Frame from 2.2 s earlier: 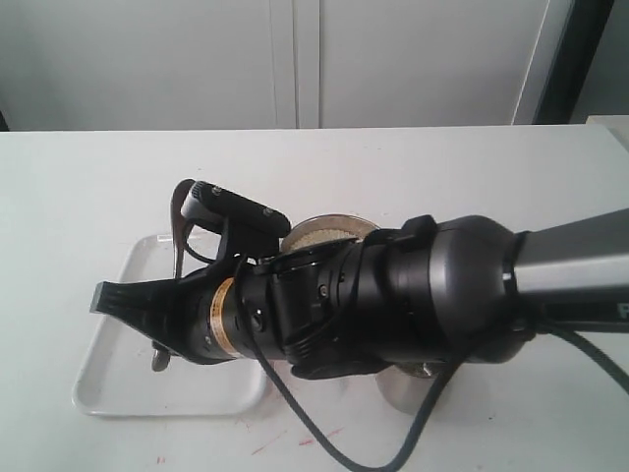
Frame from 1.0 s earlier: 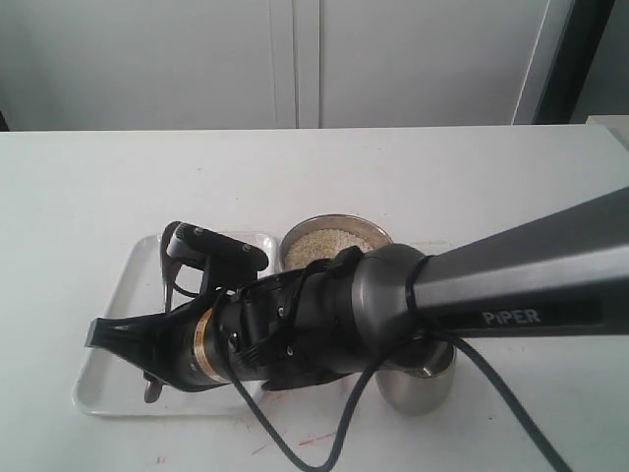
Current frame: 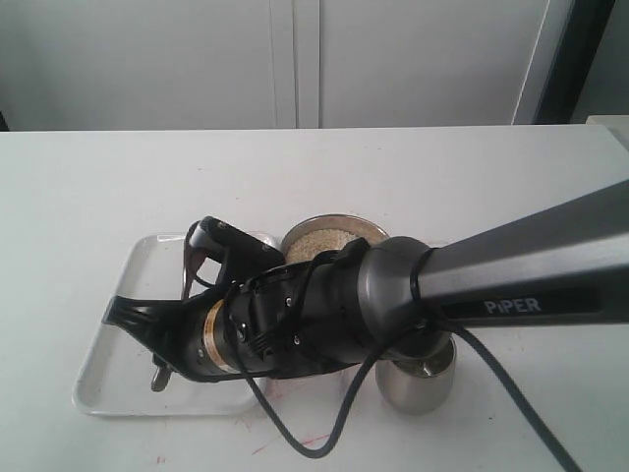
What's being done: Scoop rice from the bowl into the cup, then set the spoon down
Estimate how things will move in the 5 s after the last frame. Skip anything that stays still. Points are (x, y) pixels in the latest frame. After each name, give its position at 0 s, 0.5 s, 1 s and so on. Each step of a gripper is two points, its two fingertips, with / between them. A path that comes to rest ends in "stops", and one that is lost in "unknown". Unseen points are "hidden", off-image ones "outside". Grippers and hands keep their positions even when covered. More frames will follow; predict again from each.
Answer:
dark wooden spoon: (183, 303) (190, 315) (190, 318) (186, 316) (174, 315) (165, 314) stops
robot's right gripper: (156, 349)/(173, 354) (169, 346)/(187, 351) (168, 365)/(186, 369) (164, 361)/(181, 365) (158, 363)/(180, 368) (137, 343)/(166, 350) (130, 230)/(131, 230) (136, 60)/(136, 60) (308, 34)/(308, 34) (445, 183)/(445, 183) (472, 344)/(472, 344)

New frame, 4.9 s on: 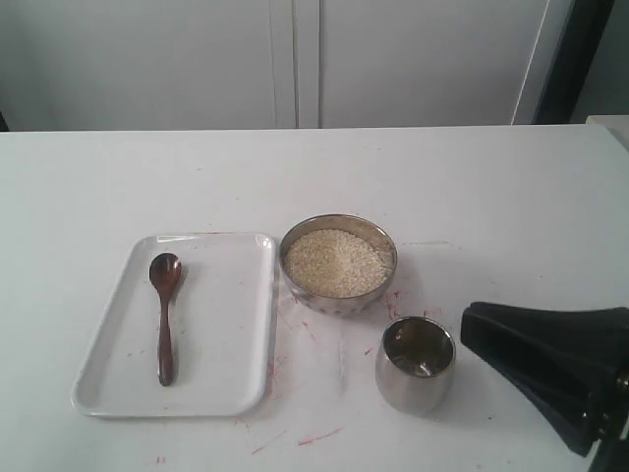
robot's right gripper: (463, 315)/(463, 315) (478, 398)/(478, 398) (469, 465)/(469, 465) outside outside outside (528, 462)/(528, 462) (595, 394)/(595, 394) (623, 378)/(623, 378) outside outside

